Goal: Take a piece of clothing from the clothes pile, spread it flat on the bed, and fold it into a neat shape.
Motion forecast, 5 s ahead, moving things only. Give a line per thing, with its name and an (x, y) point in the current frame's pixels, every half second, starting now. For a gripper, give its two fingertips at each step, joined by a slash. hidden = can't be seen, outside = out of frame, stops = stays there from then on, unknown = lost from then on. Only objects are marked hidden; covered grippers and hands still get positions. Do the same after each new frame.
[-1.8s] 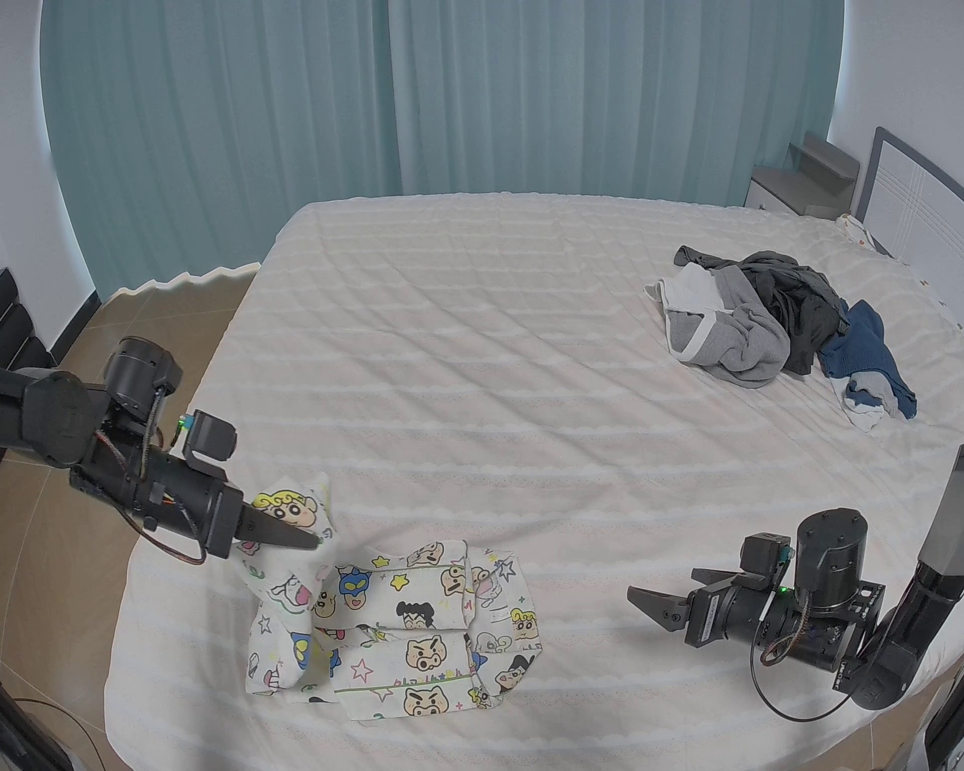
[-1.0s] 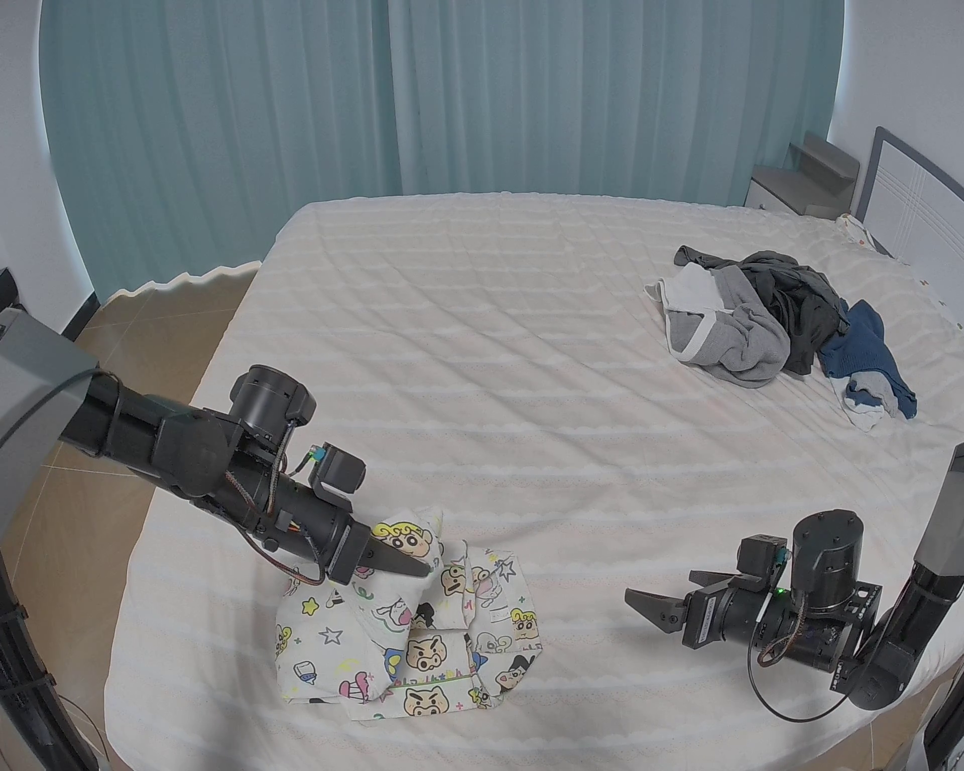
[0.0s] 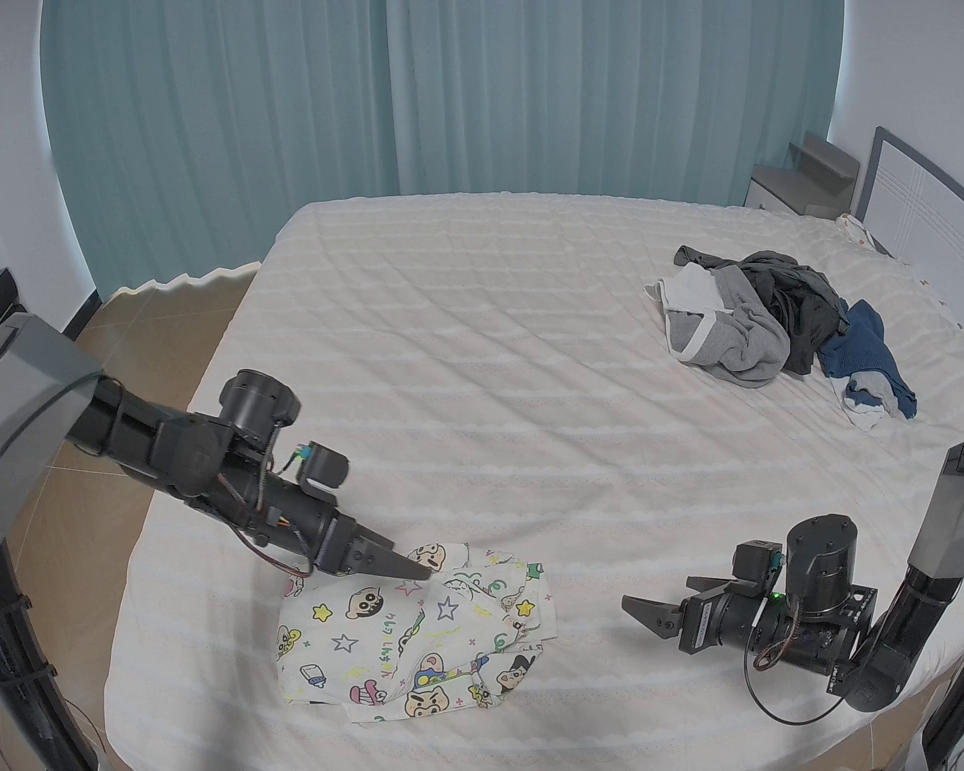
robot's left gripper: (386, 542)/(420, 570) (224, 556)/(252, 556) (181, 624)/(188, 606) (183, 638)/(188, 617) stops
robot's right gripper: (626, 590)/(689, 574) (543, 556)/(613, 540) (430, 576)/(495, 544) (415, 612)/(475, 578) (416, 620)/(476, 580) (431, 618)/(464, 594) (466, 620)/(469, 618) (489, 665)/(492, 663) (515, 691)/(518, 689) (495, 710)/(551, 660) (494, 631)/(559, 602)

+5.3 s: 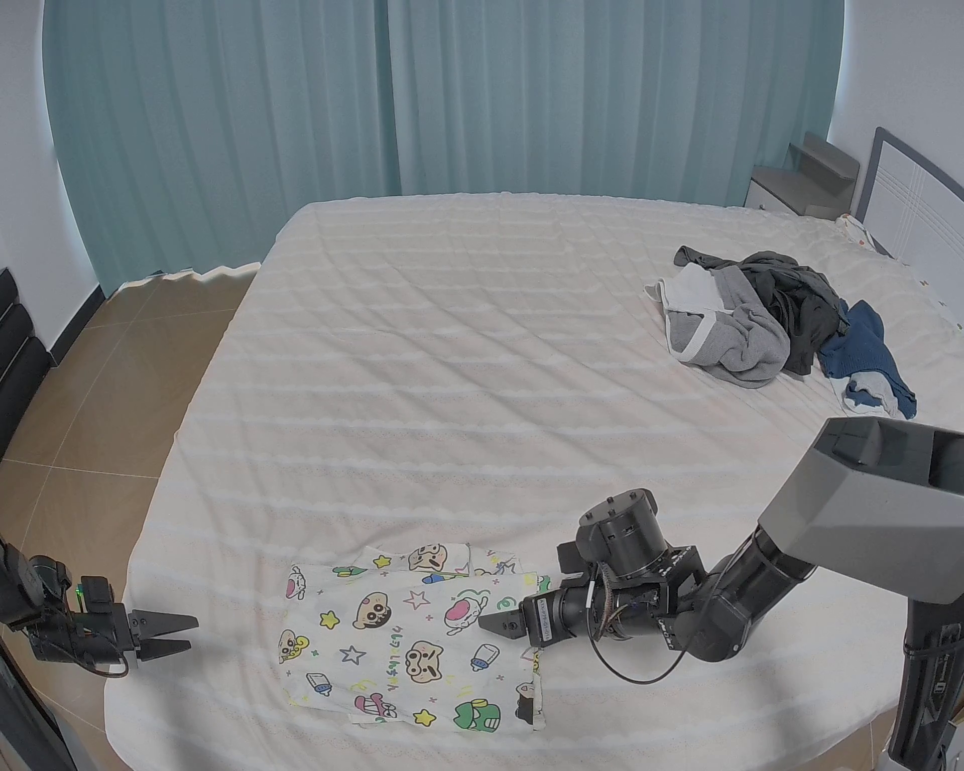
robot's right gripper: (479, 610)/(546, 591) (470, 610)/(535, 592) (501, 591)/(504, 590) (517, 563)/(520, 562) (521, 563)/(533, 561) (512, 582)/(576, 570) (487, 604)/(549, 595) (497, 602)/(559, 593) (456, 627)/(518, 614) (431, 639)/(493, 623) (457, 625)/(462, 624)

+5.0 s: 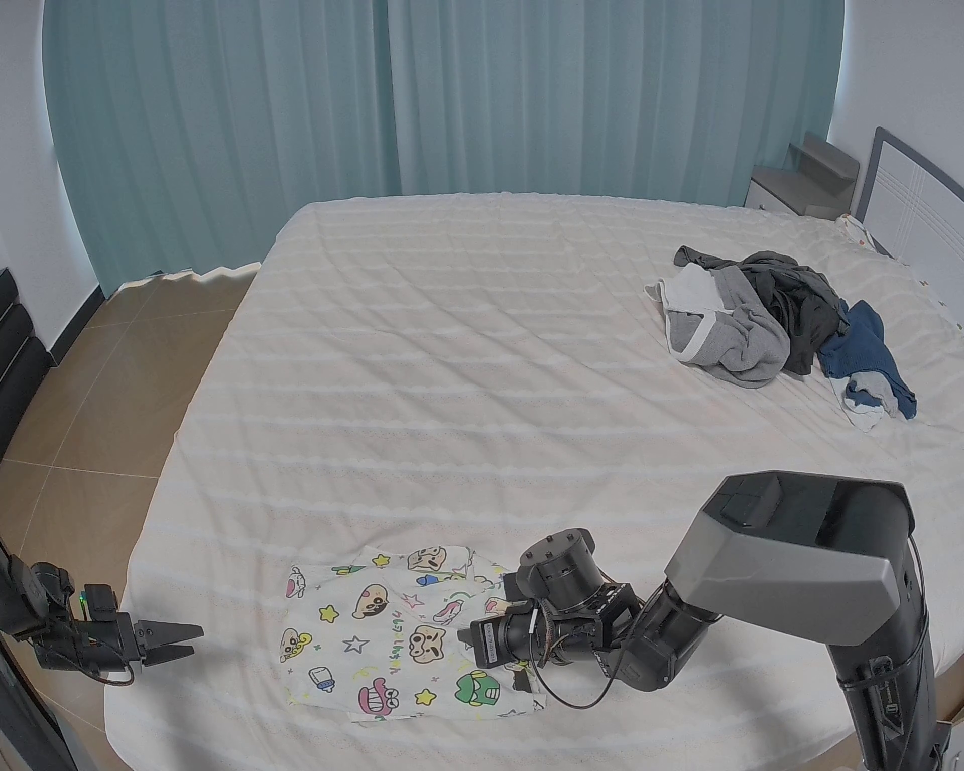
white cartoon-print garment: (416, 634) (443, 626) (493, 613) (589, 584) (693, 562) (738, 556) (745, 559) stops
robot's left gripper: (189, 648)/(197, 632) (189, 648)/(197, 632) (189, 649)/(197, 632) (189, 649)/(197, 633) (189, 649)/(197, 633) (190, 649)/(197, 633) (189, 649)/(197, 633) (187, 644)/(193, 630) (169, 608)/(174, 623) (161, 587)/(156, 627) (185, 686)/outside
robot's right gripper: (457, 625)/(462, 624) (487, 610)/(492, 609) (539, 589)/(544, 589) (640, 555)/(644, 556) (748, 539)/(752, 540) (798, 539)/(801, 540) (785, 539)/(823, 552) (814, 539)/(859, 556) (859, 489)/(899, 514) (861, 456)/(905, 475) (887, 549)/(925, 547)

